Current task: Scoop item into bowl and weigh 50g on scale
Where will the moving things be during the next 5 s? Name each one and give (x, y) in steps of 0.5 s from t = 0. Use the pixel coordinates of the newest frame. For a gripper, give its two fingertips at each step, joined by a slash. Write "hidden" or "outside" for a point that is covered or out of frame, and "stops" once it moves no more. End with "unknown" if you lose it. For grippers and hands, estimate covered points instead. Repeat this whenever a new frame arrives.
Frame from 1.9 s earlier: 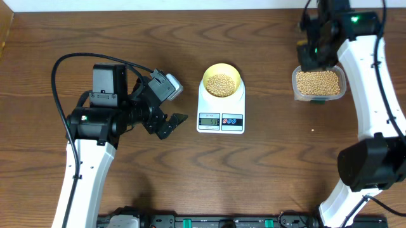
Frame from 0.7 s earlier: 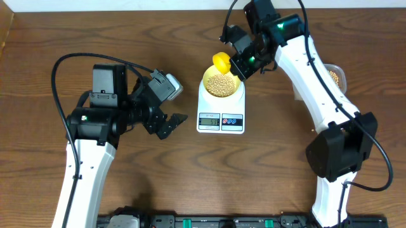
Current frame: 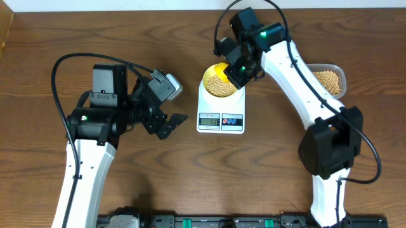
yellow measuring scoop: (225, 72) (221, 74) (220, 75) (220, 74) (218, 76) (217, 78) (217, 80) (223, 80) (235, 66) (291, 47) (330, 63)
robot's right gripper: (233, 79)/(233, 79) (231, 82)/(231, 82) (229, 83)/(229, 83) (231, 83)/(231, 83) (229, 86)/(229, 86) (226, 88)/(226, 88) (226, 89)/(226, 89) (230, 86)/(230, 86) (243, 72)/(243, 72) (303, 58)/(303, 58) (333, 73)/(333, 73)

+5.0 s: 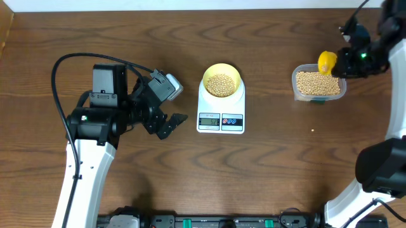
yellow measuring scoop: (330, 63) hidden (286, 43) (242, 49) (219, 69) (220, 73) (221, 72) (221, 74) (218, 76) (214, 78) (216, 80)
robot's right gripper: (333, 73)/(333, 73) (329, 76)/(329, 76) (295, 61)/(295, 61) (248, 53)/(248, 53) (227, 77)/(227, 77) (229, 81)/(229, 81) (231, 81)/(231, 81) (231, 82)/(231, 82) (228, 85)/(228, 85) (225, 89)/(225, 89) (225, 88)/(225, 88)

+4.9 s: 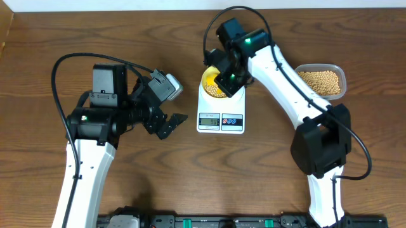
yellow measuring scoop: (215, 80) (220, 79) (226, 73) (254, 61) (297, 44) (324, 42) (328, 61) (331, 72) hidden (323, 74) (328, 81)
robot's right gripper: (224, 89)/(224, 89) (228, 84)/(228, 84) (236, 77)/(236, 77) (235, 74)/(235, 74) (280, 51)/(280, 51) (345, 62)/(345, 62) (338, 76)/(338, 76) (338, 76)/(338, 76) (333, 77)/(333, 77) (328, 80)/(328, 80) (326, 86)/(326, 86)

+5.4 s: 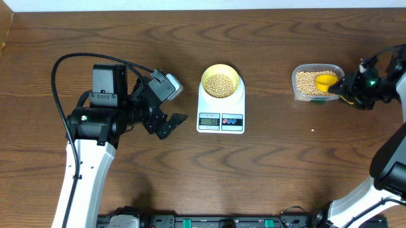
robot's right gripper: (330, 89)/(341, 99) (342, 92)/(360, 113) (359, 83)/(383, 102) (357, 67)/(383, 84) (356, 53)/(384, 69) (376, 53)/outside (371, 58)/outside (335, 83)/(386, 72) (313, 116)/(356, 108) (307, 125)/(347, 119) (306, 129)/(344, 124)

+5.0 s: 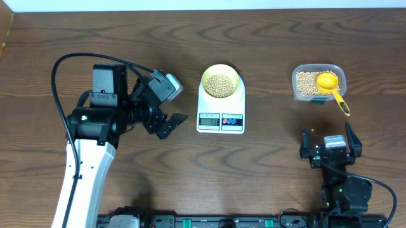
robot's left gripper: (165, 89)/(185, 117) (165, 89)/(185, 116) (165, 89)/(185, 117) (165, 89)/(185, 117) (165, 89)/(185, 116) (151, 74)/(178, 98) (126, 94)/(163, 104) (118, 115)/(155, 120) (117, 125)/(153, 128) (120, 128)/(154, 130) (120, 128)/(154, 130)

